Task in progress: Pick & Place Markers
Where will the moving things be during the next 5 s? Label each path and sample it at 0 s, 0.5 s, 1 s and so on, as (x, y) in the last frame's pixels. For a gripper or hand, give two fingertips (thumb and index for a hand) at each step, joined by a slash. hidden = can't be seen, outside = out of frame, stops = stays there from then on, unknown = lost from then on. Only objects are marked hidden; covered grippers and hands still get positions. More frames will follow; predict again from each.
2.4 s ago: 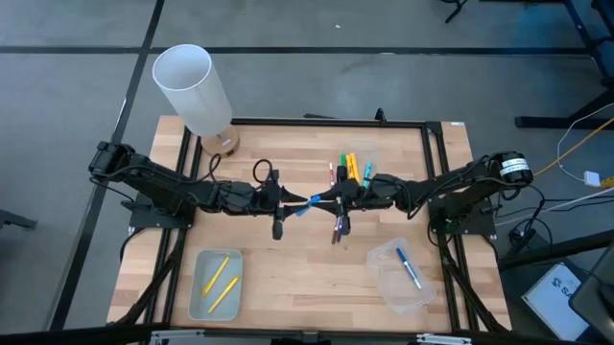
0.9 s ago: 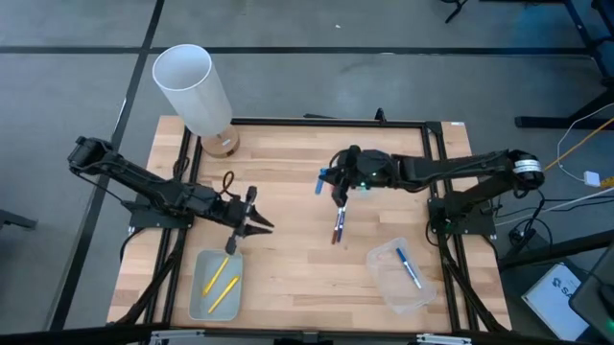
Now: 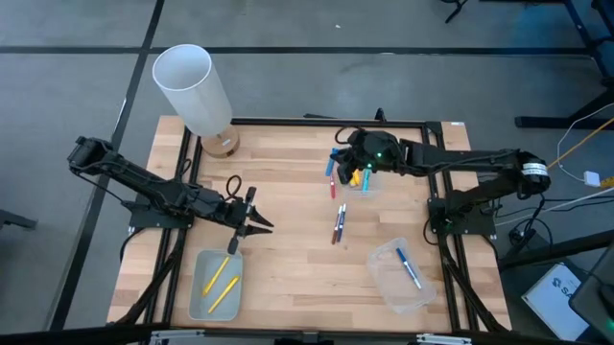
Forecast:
blue marker: (331, 162) (350, 153) (362, 151) (374, 149) (371, 154) (368, 159) (367, 163) (366, 167) stops
human hand: outside outside outside outside outside outside outside (46, 199)/(45, 220) (24, 88)/(22, 102) outside outside
robot's right gripper: (332, 155)/(334, 153) (350, 146)/(353, 144) (370, 134)/(373, 133) (375, 141)/(378, 140) (367, 147)/(370, 146) (366, 151)/(369, 149) (365, 153)/(368, 152) (362, 157)/(365, 156) stops

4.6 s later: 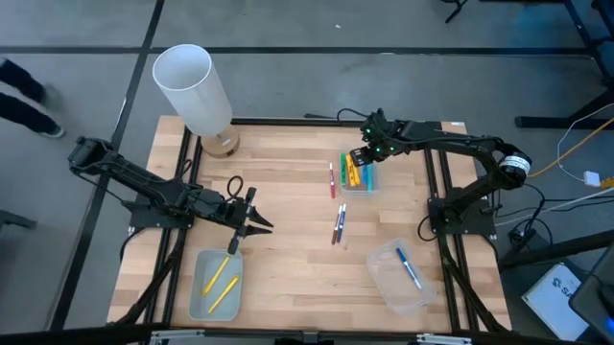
robot's left gripper: (274, 227)/(273, 232) (274, 227)/(273, 232) (274, 227)/(273, 232) (262, 222)/(261, 226) (243, 214)/(241, 218) (240, 213)/(239, 217) (242, 218)/(240, 222) (245, 210)/(244, 214) stops
robot's right gripper: (362, 158)/(366, 157) (361, 159)/(367, 157) (356, 166)/(361, 165) (345, 171)/(349, 168) (339, 177)/(343, 173) (329, 188)/(332, 185) (324, 216)/(328, 213) (318, 218)/(321, 214) (318, 214)/(321, 210) (317, 216)/(321, 213) (316, 229)/(320, 225)

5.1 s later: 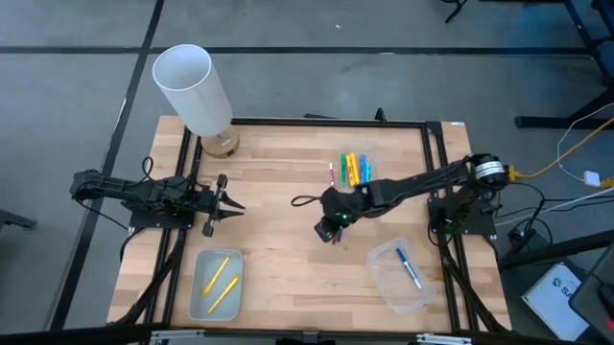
brown pen: (337, 225) (337, 225) (337, 225) (339, 225) (340, 225) (340, 226) (339, 227) (334, 223) (337, 221) (342, 227) (351, 250)
purple pen: (342, 223) (342, 223) (342, 223) (348, 223) (355, 224) (359, 224) (363, 224) (360, 224) (355, 224) (349, 223) (341, 221)
robot's right gripper: (320, 228)/(324, 224) (329, 232)/(334, 227) (331, 226)/(338, 224) (335, 225)/(342, 223) (337, 225)/(342, 222) (337, 224)/(338, 223) (335, 226)/(336, 225) (328, 220)/(328, 218) (330, 216)/(331, 215) (335, 221)/(336, 220) (343, 247)/(344, 245)

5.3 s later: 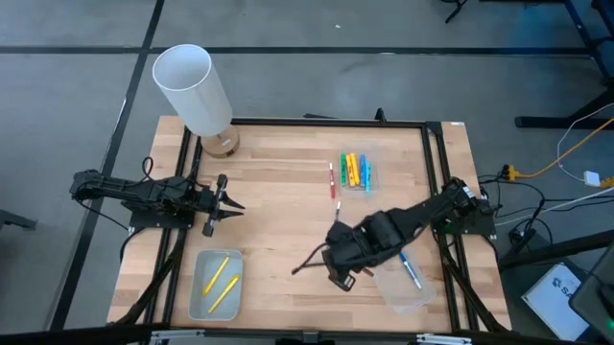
brown pen: (357, 265) hidden hidden hidden (418, 287) (416, 287) (415, 284) (413, 281) stops
purple pen: (336, 219) (326, 217) (316, 214) (306, 209) (296, 204) (287, 198) (282, 195) (278, 191) (273, 187) (271, 184) (269, 182)
robot's right gripper: (348, 258)/(349, 256) (358, 275)/(359, 273) (362, 281)/(363, 279) (390, 284)/(392, 283) (412, 279)/(414, 278) (411, 280)/(412, 279) (407, 277)/(409, 276) (404, 279)/(409, 275) (405, 280)/(409, 277) (406, 281)/(408, 278) (360, 259)/(362, 257)

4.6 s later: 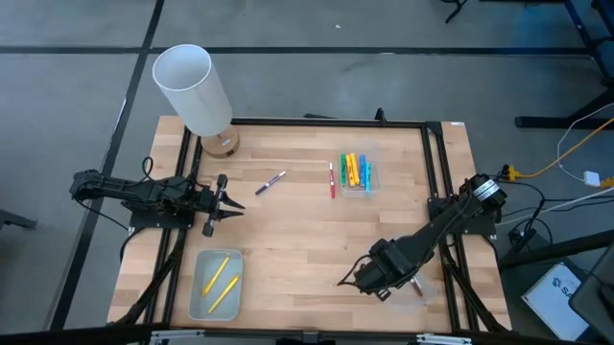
blue marker: (363, 171) (363, 171) (363, 171) (363, 171) (363, 171) (363, 171) (370, 170) (374, 169) stops
green marker: (343, 169) (343, 169) hidden hidden (343, 169) (343, 169) (352, 169) (356, 170) stops
yellow marker: (350, 170) (350, 170) hidden hidden (350, 170) (350, 170) (358, 170) (363, 170) stops
yellow marker: (355, 169) (355, 169) hidden hidden (355, 169) (355, 169) (363, 169) (368, 168) stops
teal marker: (367, 176) (367, 176) (367, 176) (367, 176) (367, 176) (367, 176) (377, 175) stops
robot's right gripper: (402, 278)/(404, 276) (349, 253)/(350, 251) (320, 213)/(321, 211) (307, 184)/(316, 175) (307, 187)/(316, 179) (323, 184)/(331, 176) (335, 183)/(343, 175) (332, 188)/(341, 181) (335, 184)/(343, 176) (336, 189)/(340, 179) (337, 189)/(338, 178)

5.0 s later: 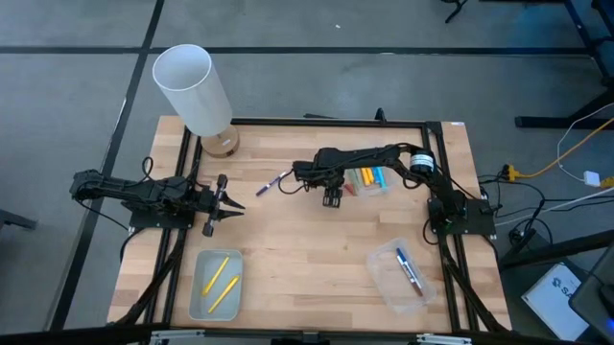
blue marker: (375, 169) (377, 168) (378, 168) (380, 168) (381, 168) (382, 168) (396, 169) (401, 170) stops
red pen: (342, 182) (347, 178) (352, 174) (354, 173) (356, 172) (357, 172) (368, 172) (372, 172) stops
small clear container: (370, 171) (373, 170) (375, 170) (376, 169) (377, 169) (379, 169) (389, 170) stops
green marker: (358, 170) (360, 169) (362, 169) (364, 168) (365, 168) (366, 168) (379, 167) stops
yellow marker: (364, 170) (366, 170) (368, 169) (369, 169) (370, 168) (370, 168) (384, 168) stops
yellow marker: (369, 168) (371, 168) (372, 168) (373, 167) (374, 167) (375, 167) (390, 168) (396, 168) stops
teal marker: (381, 174) (382, 174) (384, 173) (386, 173) (388, 173) (389, 172) (401, 175) (406, 175) stops
robot's right gripper: (337, 189)/(338, 178) (339, 180)/(341, 169) (349, 174)/(354, 164) (351, 172)/(358, 163) (352, 171)/(359, 162) (342, 171)/(346, 161) (361, 171)/(364, 161) (366, 176)/(372, 167) (363, 181)/(371, 174) (353, 174)/(360, 165) (343, 184)/(346, 173)

